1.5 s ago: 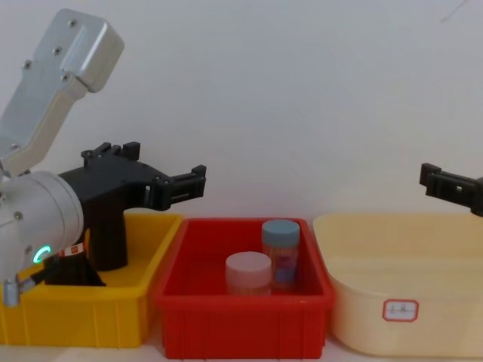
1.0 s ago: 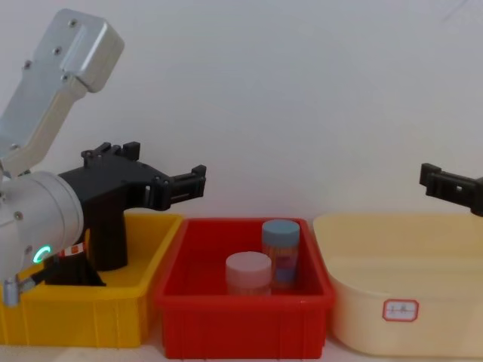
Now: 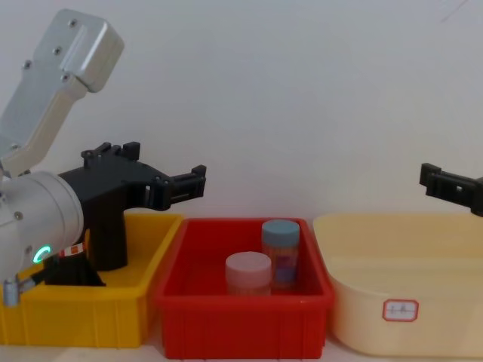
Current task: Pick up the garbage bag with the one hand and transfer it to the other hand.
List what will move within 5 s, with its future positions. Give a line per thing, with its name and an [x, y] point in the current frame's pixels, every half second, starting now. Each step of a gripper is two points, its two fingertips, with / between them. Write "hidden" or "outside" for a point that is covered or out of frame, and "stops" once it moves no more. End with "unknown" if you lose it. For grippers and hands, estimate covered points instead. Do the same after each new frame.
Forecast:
left gripper: [199, 180]/[133, 152] [165, 181]/[99, 154] [131, 181]/[65, 156] [97, 185]/[34, 162] [63, 202]/[13, 184] [45, 212]/[0, 198] [48, 213]/[0, 198] [49, 215]/[1, 199] [55, 217]/[4, 200] [63, 219]/[10, 201] [72, 218]/[21, 202]
right gripper: [427, 175]/[481, 155] [395, 162]/[449, 149] [363, 149]/[415, 143] [331, 142]/[382, 142] [300, 160]/[352, 160] [268, 186]/[320, 184] [245, 215]/[296, 209] [237, 228]/[285, 220] [230, 239]/[278, 229] [225, 245]/[273, 234] [224, 249]/[272, 237]

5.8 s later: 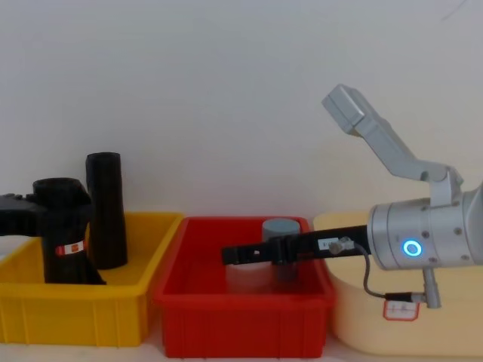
toothpick jar with pink lid: [249, 287] [249, 287] [249, 287] [249, 287] [249, 287] [249, 286] [250, 285] [266, 255] [302, 219] [377, 245] [453, 271]
left gripper: [88, 214]/[39, 204] [98, 215]/[49, 204] [107, 215]/[60, 204] [116, 216]/[69, 205] [116, 218]/[74, 207] [112, 217]/[85, 208] [108, 216]/[94, 209] stops
right gripper: [226, 256]/[273, 244] [228, 263]/[274, 250] [230, 270]/[275, 255] [230, 276]/[275, 260] [229, 278]/[270, 262] [229, 278]/[262, 265] [229, 277]/[258, 267] [246, 243]/[274, 235] [282, 200]/[312, 192] [353, 202]/[386, 194] [424, 205]/[461, 196]

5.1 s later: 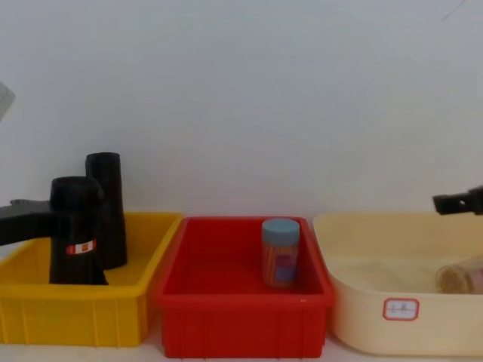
black garbage bag roll with red label: [76, 244] [72, 183] [78, 114] [121, 127] [189, 135] [235, 139] [246, 138] stops
left gripper: [106, 214]/[96, 208] [100, 152]/[92, 147] [99, 72]/[90, 72] [140, 86]/[129, 85] [207, 96]/[197, 96] [254, 101]/[245, 101] [266, 100]/[257, 100] [269, 100]/[260, 100] stops
right gripper: [438, 205]/[475, 197] [478, 222]/[481, 211] [481, 222]/[481, 209] [472, 204]/[481, 186] [435, 164]/[475, 137] [410, 156]/[468, 125] [388, 196]/[443, 171] [339, 214]/[389, 194] [292, 192]/[340, 176] [271, 175]/[317, 158] [268, 168]/[315, 151]

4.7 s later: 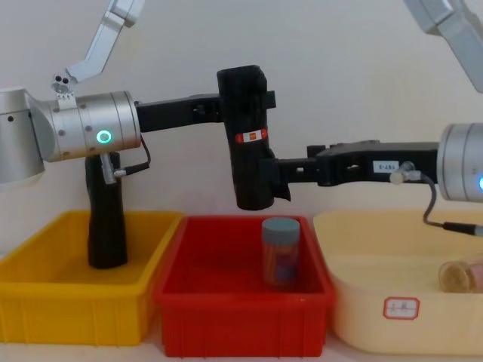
right gripper: [265, 170]/[312, 154] [270, 167]/[318, 149] [269, 178]/[317, 161] [261, 178]/[309, 162] [253, 173]/[301, 157] [244, 176]/[292, 160] [237, 176]/[284, 160] [229, 175]/[276, 161] [222, 175]/[269, 161] [217, 175]/[264, 161] [212, 174]/[258, 160]

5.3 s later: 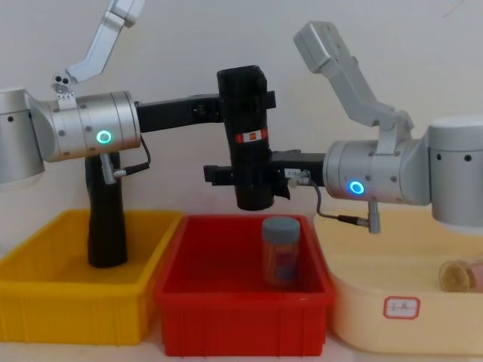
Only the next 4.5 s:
black garbage bag roll with red label: [249, 137] [247, 139] [246, 140] [246, 140] [256, 136] [305, 122] [387, 115] [415, 148] [401, 207] [388, 266]
left gripper: [270, 100]/[261, 100] [270, 100]/[261, 100] [270, 100]/[261, 100] [272, 100]/[260, 100] [277, 100]/[250, 100] stops
right gripper: [209, 174]/[255, 160] [214, 172]/[240, 164] [217, 170]/[231, 166] [217, 170]/[231, 166] [227, 167]/[242, 162] [277, 154]/[292, 150] [358, 147]/[373, 144] [398, 145]/[422, 138] [407, 143]/[446, 133] [417, 142]/[470, 127]

